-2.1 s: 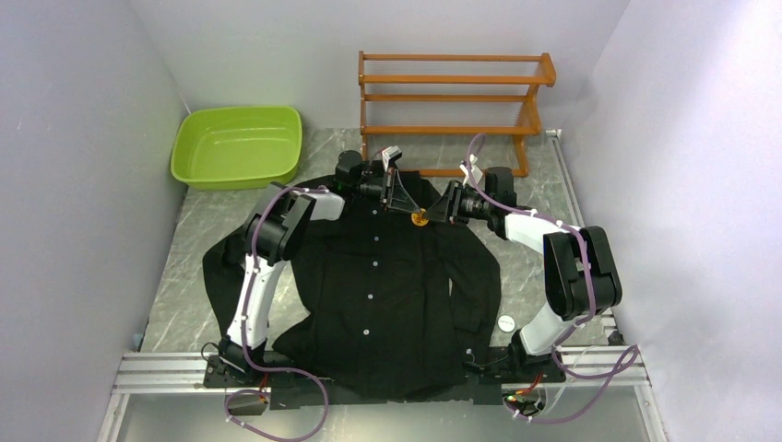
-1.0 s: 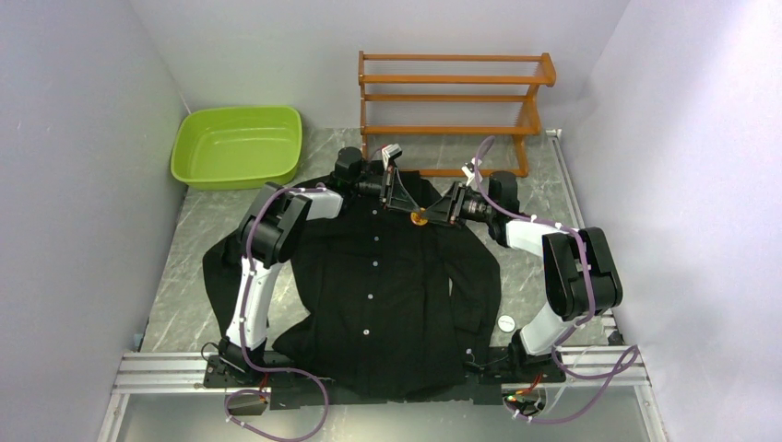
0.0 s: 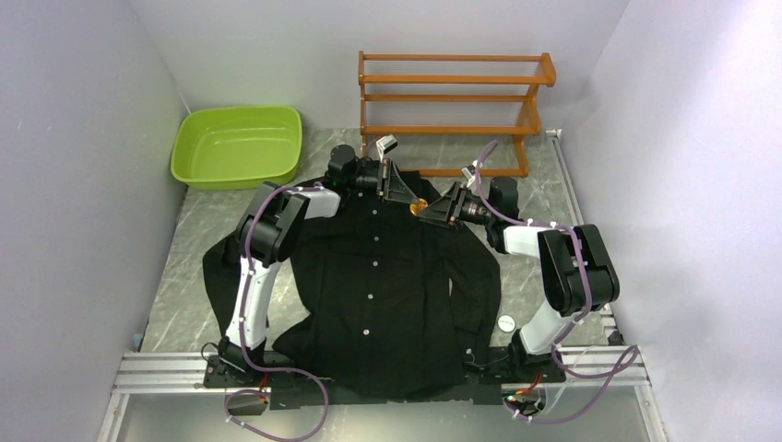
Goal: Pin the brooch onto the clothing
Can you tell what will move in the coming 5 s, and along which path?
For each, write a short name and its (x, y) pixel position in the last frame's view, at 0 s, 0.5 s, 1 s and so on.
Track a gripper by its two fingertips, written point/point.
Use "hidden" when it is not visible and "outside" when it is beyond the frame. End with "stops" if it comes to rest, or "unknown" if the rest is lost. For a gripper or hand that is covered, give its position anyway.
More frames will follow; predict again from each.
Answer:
round orange brooch: (418, 206) (418, 206) (419, 208) (417, 209) (412, 214) (408, 226) (414, 226) (423, 225) (431, 217) (438, 211) (447, 210)
robot's left gripper: (419, 202)/(419, 202) (419, 202)/(419, 202) (414, 211)/(416, 207) (390, 206)/(397, 202) (381, 226)/(395, 226) (376, 227)/(389, 228) (376, 228)/(389, 229) (376, 229)/(390, 230) (376, 229)/(388, 230) (377, 228)/(386, 228) (382, 227)/(382, 227)
robot's right gripper: (418, 213)/(420, 217) (419, 212)/(419, 212) (420, 214)/(420, 214) (421, 218)/(421, 218) (413, 218)/(413, 218) (408, 231)/(409, 231) (415, 230)/(415, 231) (425, 229)/(425, 229) (432, 221)/(433, 221) (438, 215)/(438, 215) (448, 213)/(449, 213)

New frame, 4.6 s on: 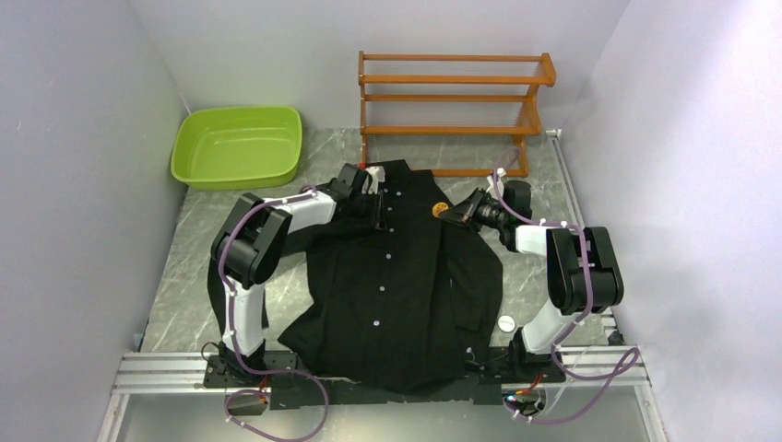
round orange brooch: (440, 210) (450, 210) (453, 200) (450, 195) (442, 202) (446, 201) (442, 204) (438, 207) (447, 212) (456, 212) (457, 204)
robot's left gripper: (379, 228)/(384, 228) (382, 227)/(382, 227) (377, 225)/(377, 225) (374, 206)/(397, 209) (406, 209)/(426, 221) (403, 209)/(414, 217) (408, 214)/(408, 214) stops
robot's right gripper: (441, 214)/(441, 214) (451, 214)/(451, 214) (455, 205)/(455, 205) (449, 202)/(449, 202) (443, 208)/(443, 208) (451, 206)/(451, 207) (451, 210)/(452, 210) (438, 212)/(438, 212) (449, 216)/(449, 216) (458, 217)/(458, 217) (457, 208)/(458, 208)

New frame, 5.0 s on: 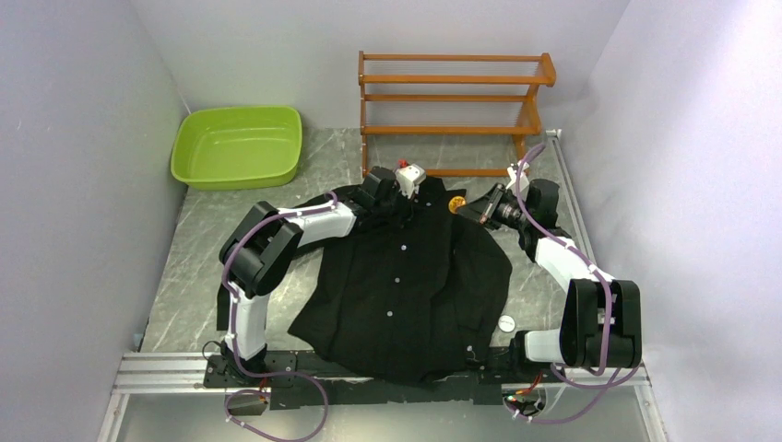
robot's left gripper: (410, 214)/(410, 214) (411, 212)/(411, 212) (381, 200)/(405, 220) (410, 189)/(424, 220) (437, 188)/(448, 219) (438, 189)/(449, 220) (448, 191)/(457, 220) (455, 195)/(460, 212) (455, 203)/(456, 206) (438, 201)/(449, 232) (445, 187)/(462, 217)

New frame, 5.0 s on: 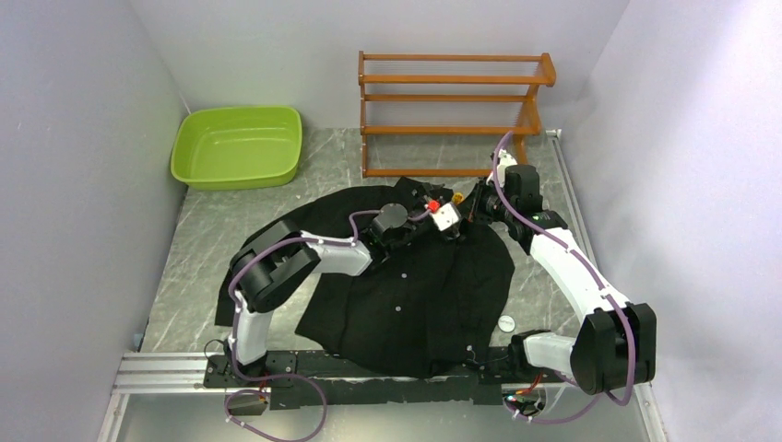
round orange brooch: (457, 199) (458, 200) hidden hidden hidden hidden (421, 179) (417, 182) (413, 184) stops
robot's left gripper: (446, 186)/(463, 216) (458, 192)/(468, 213) (460, 203)/(460, 203) (456, 205)/(456, 205) (455, 201)/(455, 201) (437, 190)/(437, 190) (431, 183)/(431, 183) (429, 188)/(429, 188) stops
robot's right gripper: (457, 208)/(458, 208) (456, 209)/(456, 209) (454, 205)/(459, 206) (451, 204)/(471, 208) (454, 190)/(477, 197) (451, 179)/(468, 178) (435, 199)/(445, 189) (426, 202)/(431, 182) (432, 183)/(430, 170) (419, 191)/(415, 182) (420, 189)/(417, 182)

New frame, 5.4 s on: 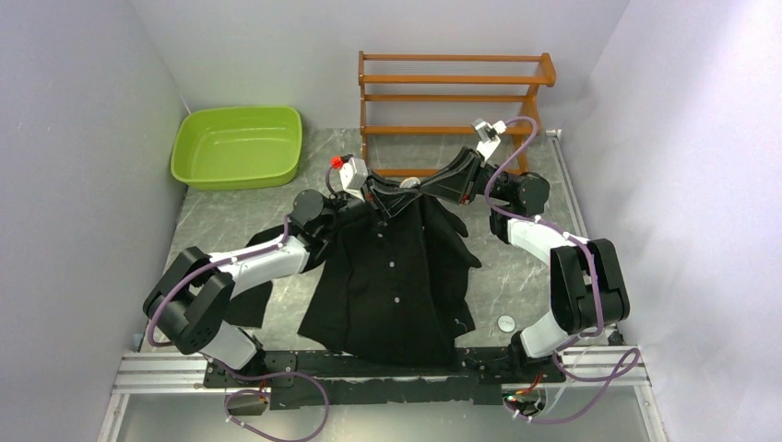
round orange brooch: (409, 184) (404, 181) (401, 185) (403, 208) (404, 219) (403, 219) (402, 221) (402, 220) (402, 220) (404, 217) (401, 210)
robot's left gripper: (422, 189)/(422, 189) (417, 184)/(417, 184) (412, 189)/(412, 189) (415, 209)/(415, 209) (415, 224)/(415, 224) (417, 224)/(417, 224) (410, 209)/(418, 236) (392, 210)/(399, 230) (405, 217)/(406, 224) (404, 222)/(404, 222) (401, 215)/(401, 215)
robot's right gripper: (420, 187)/(419, 184) (411, 183)/(411, 179) (405, 192)/(407, 188) (417, 220)/(428, 201) (412, 220)/(414, 203) (401, 215)/(401, 212) (402, 218)/(402, 217) (402, 219)/(402, 219) (402, 218)/(402, 217) (402, 218)/(402, 218) (401, 220)/(409, 195)

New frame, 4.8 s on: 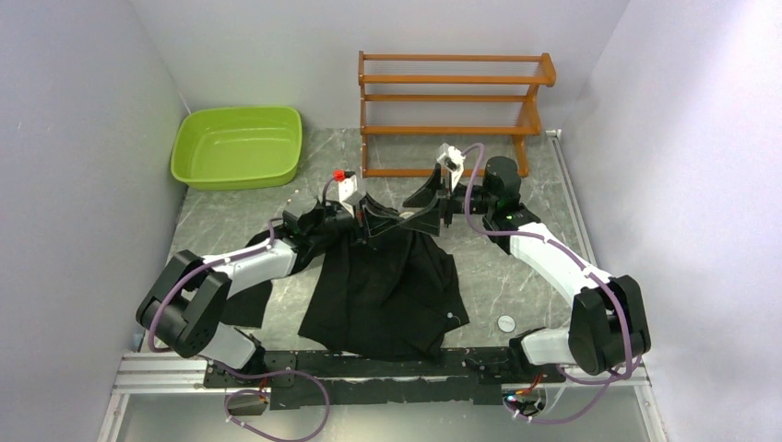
round orange brooch: (406, 215) (396, 204) stops
robot's left gripper: (404, 219)/(404, 219) (393, 209)/(393, 209) (388, 201)/(388, 201) (387, 200)/(387, 200) (386, 204)/(386, 204) stops
robot's right gripper: (401, 223)/(402, 205) (408, 225)/(418, 200) (400, 225)/(404, 213) (390, 217)/(394, 208) (409, 219)/(416, 193) (400, 216)/(396, 199) (398, 219)/(397, 197) (389, 223)/(390, 204) (388, 221)/(389, 210) stops

